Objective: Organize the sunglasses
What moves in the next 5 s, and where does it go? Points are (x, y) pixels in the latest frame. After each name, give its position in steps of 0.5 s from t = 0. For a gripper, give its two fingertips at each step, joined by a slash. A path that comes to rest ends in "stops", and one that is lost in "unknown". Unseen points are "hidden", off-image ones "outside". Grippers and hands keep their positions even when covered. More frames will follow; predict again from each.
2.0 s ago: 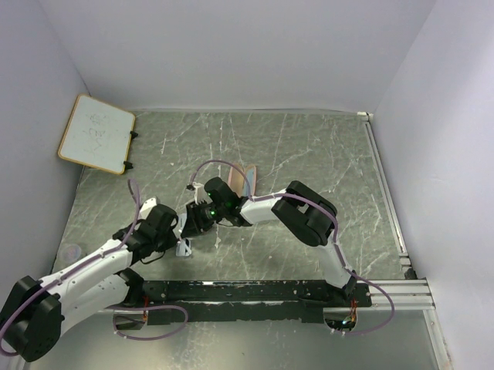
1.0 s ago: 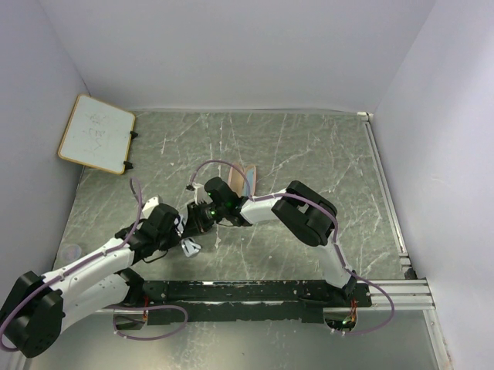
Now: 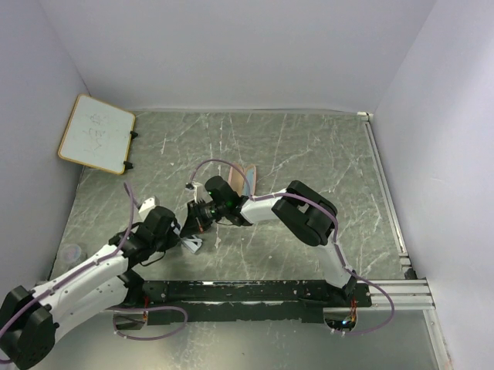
white-framed sunglasses: (184, 234) (188, 227) (206, 209) (230, 188) (242, 182) (247, 182) stops
robot's left gripper: (177, 237)/(177, 237) (170, 226)/(171, 226) (171, 223)/(172, 223) (183, 207)/(184, 207) (203, 193)/(203, 193) (218, 182)/(218, 182) (226, 182)/(226, 182) (233, 180)/(233, 180) stops
robot's right gripper: (181, 236)/(181, 235) (186, 227)/(186, 227) (204, 210)/(204, 210) (228, 187)/(229, 187) (241, 182)/(241, 182) (244, 182)/(244, 183) stops

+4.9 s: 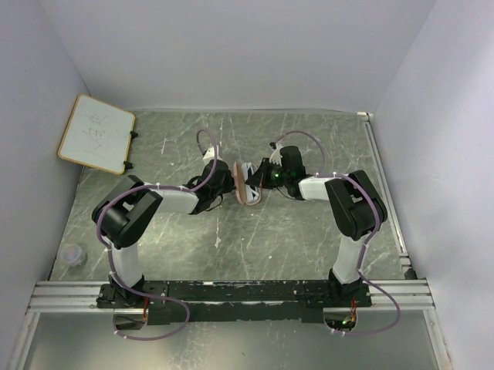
robot's left gripper: (234, 180)/(234, 180) (234, 180)/(234, 180) (235, 181)/(235, 181) (236, 179)/(236, 179) (239, 177)/(239, 177) (241, 178)/(241, 178) (248, 174)/(248, 174) (261, 171)/(261, 171) (260, 171)/(260, 171) (248, 172)/(249, 172) (247, 173)/(247, 173)
robot's right gripper: (247, 182)/(247, 183) (248, 183)/(248, 183) (248, 183)/(251, 184) (255, 178)/(256, 178) (264, 188)/(264, 188) (263, 190)/(263, 190) stops

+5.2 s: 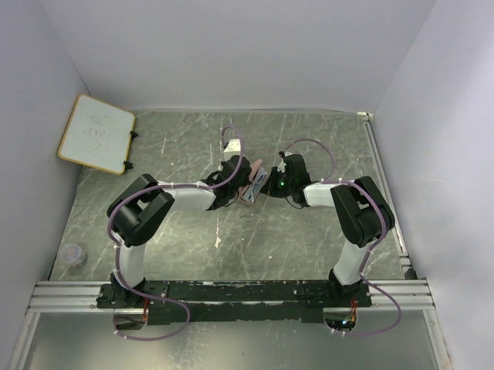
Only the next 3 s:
robot's left gripper: (247, 173)/(248, 173) (251, 173)/(251, 173) (255, 180)/(255, 180) (249, 193)/(249, 194) (243, 173)/(245, 173) (220, 176)/(222, 176) (192, 178)/(194, 178)
robot's right gripper: (260, 191)/(261, 191) (260, 191)/(260, 191) (260, 191)/(260, 191) (259, 191)/(260, 191) (257, 183)/(266, 184) (261, 174)/(283, 175) (274, 164)/(299, 166)

